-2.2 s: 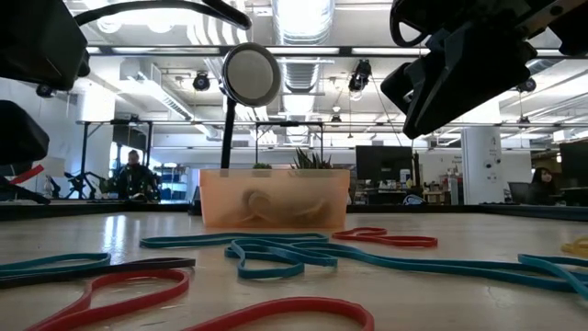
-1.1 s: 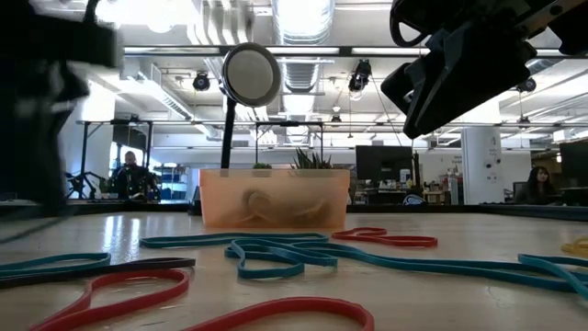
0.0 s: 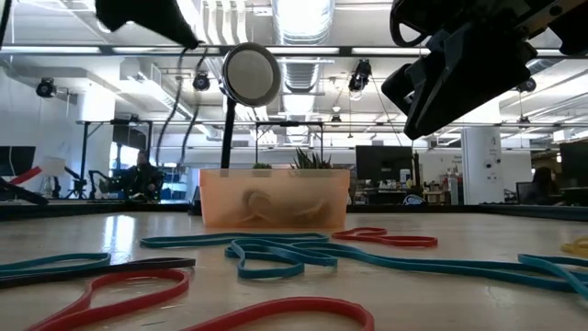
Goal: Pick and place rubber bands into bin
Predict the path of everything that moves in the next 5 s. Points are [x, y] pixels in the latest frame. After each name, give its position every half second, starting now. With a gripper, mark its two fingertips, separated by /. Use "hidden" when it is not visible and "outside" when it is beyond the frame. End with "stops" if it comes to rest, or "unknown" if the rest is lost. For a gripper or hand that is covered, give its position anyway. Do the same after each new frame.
teal rubber band: [180, 112] [230, 107] [244, 156] [254, 186] [257, 199] [257, 203] stops
robot's left gripper: [195, 43]/[195, 43] [233, 53]/[233, 53] [256, 106]/[256, 106] [253, 159]/[253, 159] [258, 163]/[258, 163] [257, 169]/[257, 170] [255, 161]/[253, 166] [209, 66]/[203, 62] [171, 74]/[157, 66] [166, 89]/[150, 83] [166, 89]/[151, 82]
robot's right gripper: [419, 133]/[411, 136] [420, 133]/[412, 136] [420, 134]/[412, 137] [420, 134]/[412, 137] [420, 133]/[412, 137] [420, 133]/[412, 137] [420, 134]/[412, 137] [467, 188]/[461, 189] outside outside outside

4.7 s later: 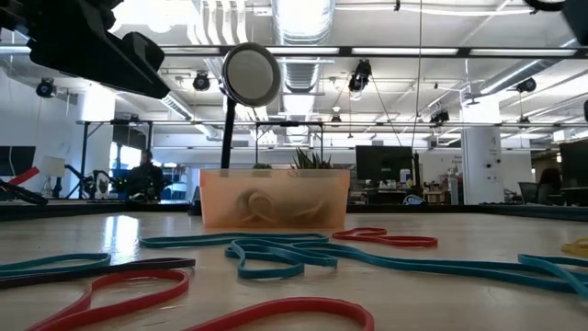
red rubber band: hidden hidden hidden hidden hidden hidden hidden [354, 89] [321, 140] [314, 174] [308, 208]
robot's right gripper: outside outside outside outside outside outside outside [331, 44]/[331, 44] [312, 98]/[312, 98] [314, 128]/[314, 128] [316, 121]/[316, 124]

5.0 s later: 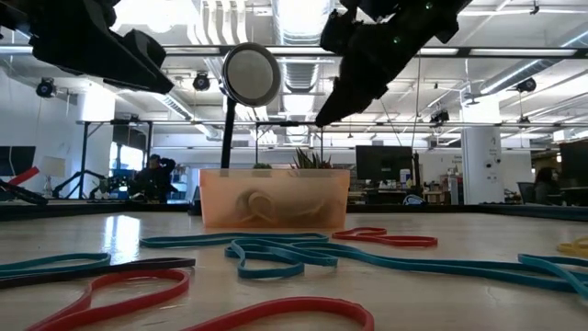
teal rubber band: [277, 258] [277, 258] [277, 258] [277, 258] [277, 258] [277, 258] [278, 258] [277, 257] [280, 229] [272, 137] [263, 145]
robot's left gripper: [169, 87]/[154, 80] [175, 169]/[158, 171] [216, 124]/[197, 124] [238, 160]/[218, 161] [258, 222]/[238, 225] [255, 236]/[237, 240] [259, 239]/[241, 244] [245, 262]/[242, 263] [264, 203]/[264, 203] [282, 73]/[282, 73] [275, 66]/[275, 66]
robot's right gripper: [316, 121]/[316, 124] [392, 97]/[379, 108] [433, 130]/[423, 134] [460, 183]/[452, 184] [465, 167]/[458, 168] [463, 170]/[457, 171] [463, 170]/[457, 171] [463, 171]/[457, 171] [464, 171]/[457, 172] [463, 176]/[457, 176] [459, 176]/[453, 176]

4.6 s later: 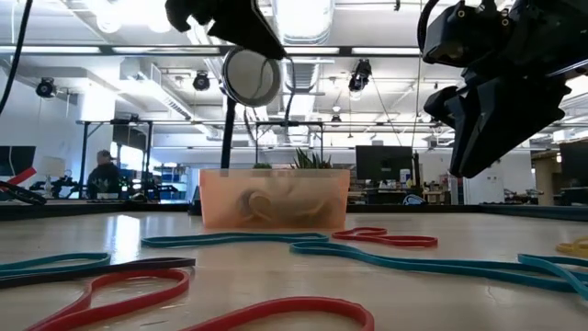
teal rubber band: [269, 116] [262, 152] [254, 188] [256, 201] stops
robot's left gripper: [281, 58]/[281, 58] [275, 82]/[275, 82] [247, 157]/[247, 157] [247, 163]/[246, 163] [259, 150]/[259, 152] [227, 84]/[225, 84] [151, 129]/[146, 129] [156, 124]/[151, 124] [160, 122]/[155, 122] [164, 119]/[159, 119] [169, 115]/[164, 114]
robot's right gripper: [463, 176]/[457, 176] [459, 177]/[453, 176] [461, 180]/[454, 180] [455, 179]/[450, 178] [455, 179]/[450, 178] [576, 204]/[569, 203] outside outside outside outside [525, 183]/[525, 183]

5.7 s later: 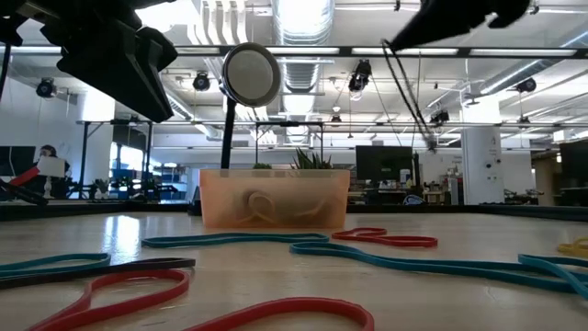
black rubber band: [410, 96] [348, 68] [291, 138] [281, 194] [281, 204] stops
yellow rubber band: [582, 244] [582, 244] [582, 244] [582, 244] [582, 244] [582, 244] [582, 244] [582, 243] [575, 232] [562, 215] [471, 193]
robot's left gripper: [168, 115]/[164, 115] [168, 115]/[164, 115] [166, 118]/[162, 118] [161, 129]/[156, 129] [193, 108]/[188, 107] [201, 139]/[196, 141] [206, 133]/[201, 134] stops
robot's right gripper: [391, 52]/[391, 52] [344, 20]/[344, 20] [296, 95]/[296, 95] [283, 142]/[284, 141] [321, 122]/[316, 127] [491, 118]/[471, 130] [569, 206]/[537, 206] outside/[548, 239] outside/[563, 276] [523, 225]/[523, 225] [365, 64]/[365, 64]

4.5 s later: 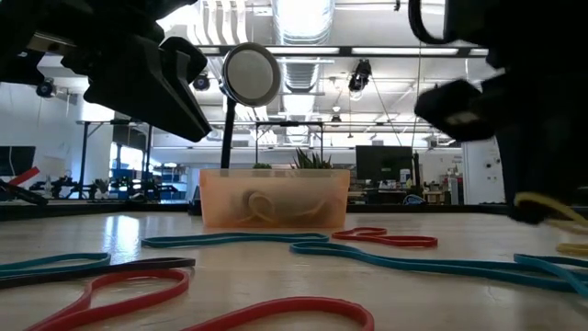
yellow rubber band: [562, 215] [471, 193] [379, 170] [305, 157] [302, 180] [299, 203] stops
teal rubber band: [233, 240] [233, 240] [233, 240] [233, 240] [233, 240] [233, 240] [233, 240] [233, 240] [239, 235] [245, 230] [243, 232]
robot's left gripper: [206, 134]/[201, 135] [205, 135]/[200, 136] [200, 140]/[195, 142] [200, 140]/[195, 142] [200, 140]/[195, 142] [198, 141]/[193, 142] [162, 151]/[152, 150] [159, 246]/[150, 249] [138, 267]/[137, 268] [167, 225]/[167, 225] [229, 133]/[229, 133]
robot's right gripper: [523, 225]/[523, 225] [365, 64]/[365, 64] [309, 81]/[309, 81] [299, 116]/[299, 115] [297, 134]/[297, 133] [296, 134]/[295, 134] [329, 93]/[322, 98] [393, 54]/[382, 59] [412, 88]/[404, 89] [411, 80]/[404, 82] [412, 81]/[404, 83]

